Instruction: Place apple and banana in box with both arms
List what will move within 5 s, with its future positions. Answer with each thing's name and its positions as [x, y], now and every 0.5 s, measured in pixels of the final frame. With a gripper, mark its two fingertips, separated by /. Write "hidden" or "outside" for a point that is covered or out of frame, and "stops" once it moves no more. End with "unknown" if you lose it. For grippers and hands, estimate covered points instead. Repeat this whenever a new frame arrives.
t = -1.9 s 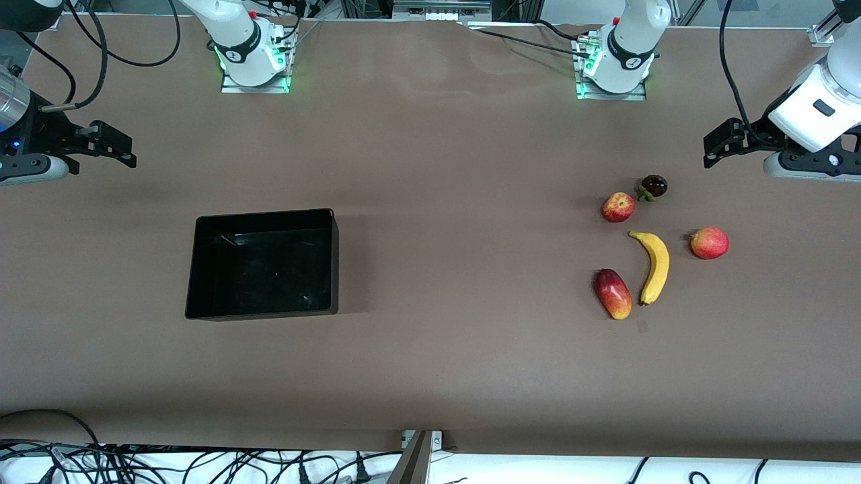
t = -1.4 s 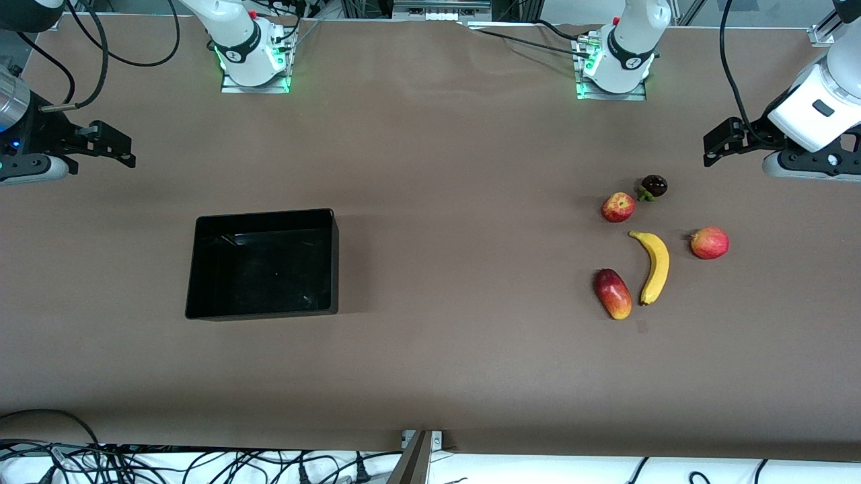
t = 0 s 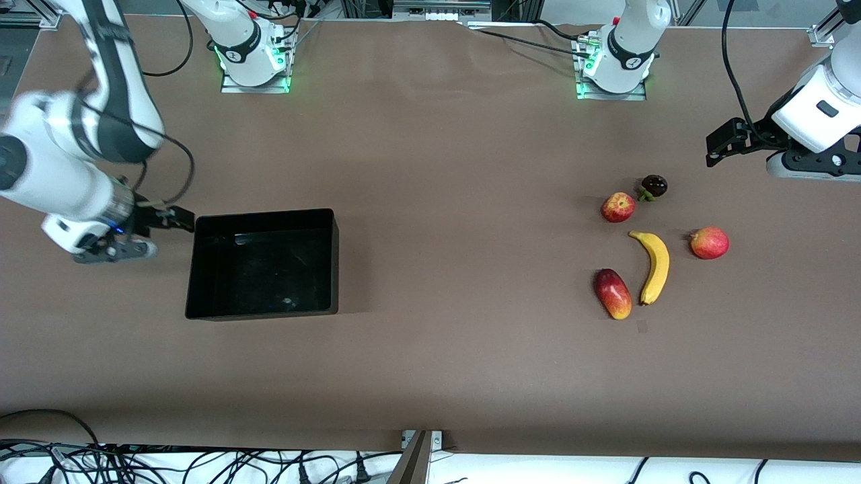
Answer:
black box: [262, 263] [262, 263] [258, 267] [278, 272] [368, 260] [474, 243] [500, 249] stops
robot's left gripper: [710, 162]/[765, 165] [714, 163]/[769, 165] [711, 162]/[766, 165] [711, 162]/[766, 164] [710, 161]/[765, 164] [708, 156]/[763, 159] [708, 156]/[763, 158] [696, 148]/[748, 151] [649, 193]/[691, 196] [617, 205]/[654, 208] [606, 208]/[640, 213]
robot's right gripper: [151, 234]/[192, 230] [173, 255]/[208, 253] [192, 254]/[200, 254] [203, 264]/[204, 263] [303, 250]/[305, 249] [411, 230]/[412, 229] [430, 237]/[431, 237] [430, 237]/[440, 237] [395, 246]/[432, 246] [257, 253]/[302, 255] [146, 212]/[196, 210]

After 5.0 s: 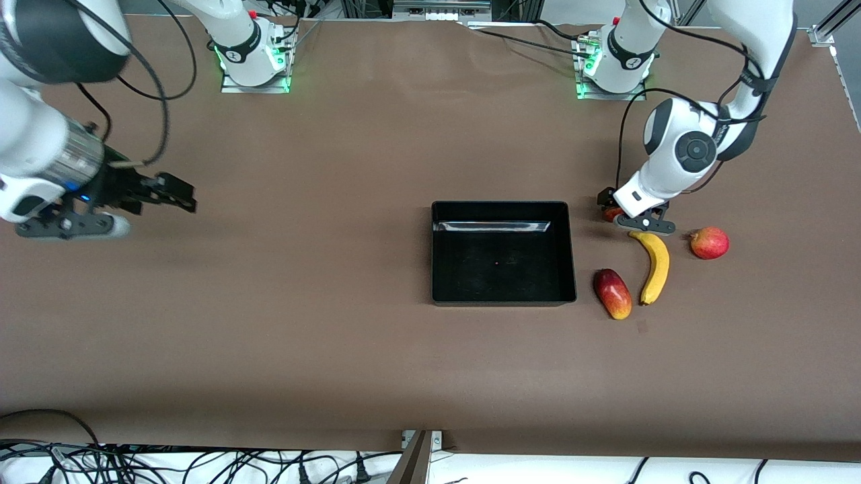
red-yellow apple: [619, 207] [619, 205] [620, 203] hidden hidden hidden hidden [531, 234] stops
robot's left gripper: [605, 208]/[639, 213] [604, 208]/[629, 213] [611, 205]/[639, 210] [566, 210]/[598, 214] [525, 238]/[553, 241] [516, 236]/[542, 238] [514, 239]/[549, 241] [562, 228]/[605, 226] [648, 256]/[690, 265] [644, 265]/[680, 277] [644, 264]/[659, 270]
robot's right gripper: [142, 209]/[193, 207] [113, 175]/[162, 172] [104, 174]/[156, 170] [95, 177]/[149, 172] [90, 180]/[144, 176] stops

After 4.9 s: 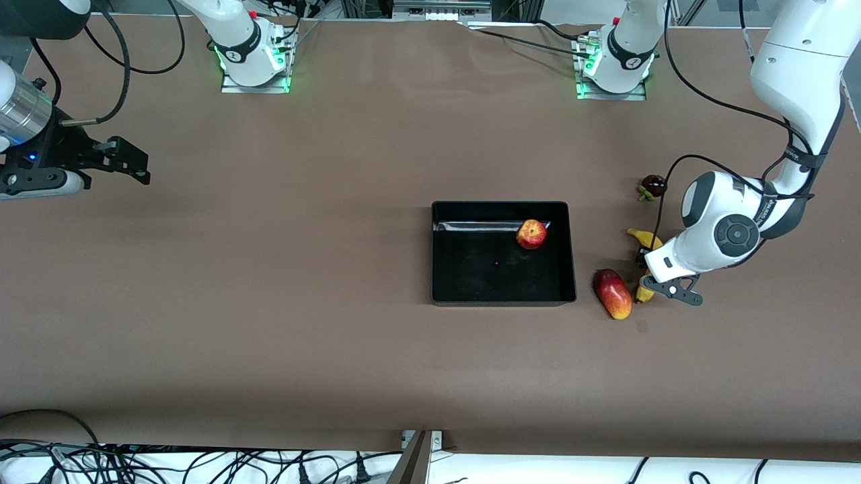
yellow banana: [652, 263] [655, 257] [620, 244] [563, 244] [505, 245] [477, 247] stops
robot's left gripper: [642, 264]/[663, 271] [652, 263]/[665, 268] [623, 248]/[638, 254] [513, 238]/[527, 240] [480, 245]/[492, 246] [476, 248]/[491, 249] [488, 264]/[526, 263] [553, 231]/[599, 230] [645, 194]/[699, 198] [720, 176]/[778, 179] [705, 165]/[760, 168]

